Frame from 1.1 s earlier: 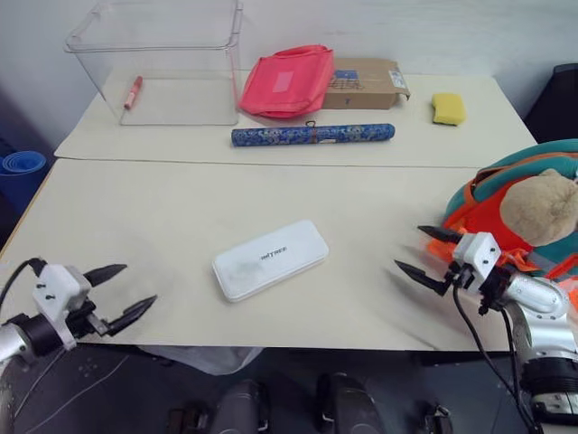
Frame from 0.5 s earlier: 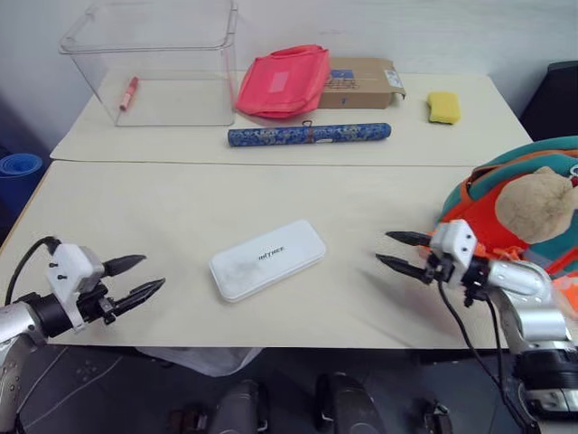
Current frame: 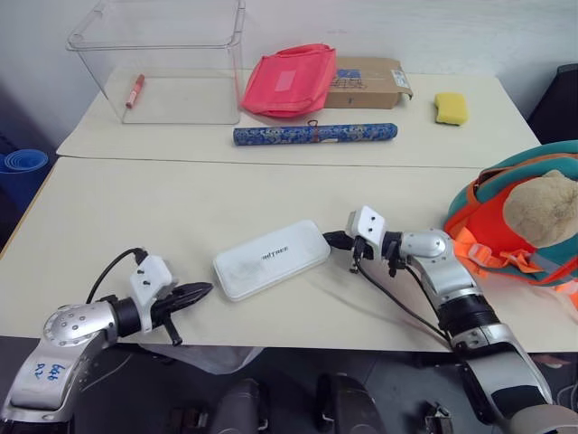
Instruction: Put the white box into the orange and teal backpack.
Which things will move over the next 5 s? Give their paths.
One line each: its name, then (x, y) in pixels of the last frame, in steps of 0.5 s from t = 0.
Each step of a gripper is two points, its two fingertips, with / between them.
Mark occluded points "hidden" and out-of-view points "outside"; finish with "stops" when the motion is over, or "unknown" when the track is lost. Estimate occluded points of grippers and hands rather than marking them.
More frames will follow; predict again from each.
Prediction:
white box: (270, 259) (297, 265) (311, 266) (309, 265) (302, 259) (306, 266) (310, 274) (293, 268) (262, 250) (248, 225) (251, 199)
orange and teal backpack: (529, 217) (529, 217) (529, 217) (529, 217) (529, 217) (529, 217) (529, 217) (525, 215) (506, 203) (446, 215) (397, 230)
beige plush zipper charm: (545, 212) (545, 212) (545, 212) (545, 212) (545, 212) (545, 212) (545, 212) (528, 203) (444, 157) (389, 204) (359, 259)
left gripper: (211, 285)/(213, 288) (238, 262)/(239, 266) (233, 263)/(240, 275) (268, 259)/(263, 262) (288, 258)/(284, 263) (286, 269)/(282, 268) (284, 281)/(281, 273) (270, 276)/(267, 269) (245, 259)/(242, 253) (230, 238)/(226, 230) (228, 217)/(224, 206)
right gripper: (322, 235)/(322, 239) (355, 266)/(355, 269) (373, 275)/(373, 278) (365, 266)/(365, 269) (356, 259)/(356, 263) outside outside (509, 253)/(505, 258) (406, 218)/(399, 222) (374, 248)/(369, 254) (375, 281)/(371, 289)

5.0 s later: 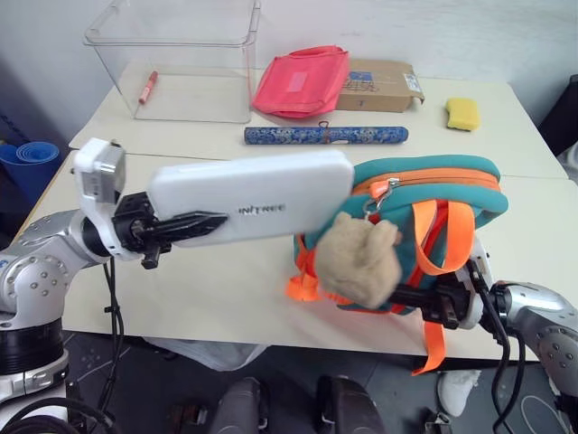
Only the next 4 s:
orange and teal backpack: (397, 230) (398, 225) (397, 219) (396, 210) (395, 207) (391, 205) (387, 203) (411, 208) (417, 212)
beige plush zipper charm: (359, 259) (359, 251) (334, 227) (336, 223) (346, 225) (312, 217) (279, 210) (294, 222) (295, 227)
left gripper: (228, 217)/(224, 206) (302, 205)/(298, 196) (352, 185)/(346, 187) (297, 194)/(289, 238) (334, 201)/(329, 244) (298, 202)/(297, 229) (261, 203)/(264, 213) (273, 222)/(278, 240) (270, 229)/(277, 253)
right gripper: (375, 281)/(371, 289) (364, 280)/(360, 288) (352, 271)/(347, 278) (355, 251)/(349, 256) (361, 252)/(356, 257) (379, 243)/(374, 248) (397, 235)/(392, 240) (390, 250)/(383, 255) (387, 259)/(379, 263)

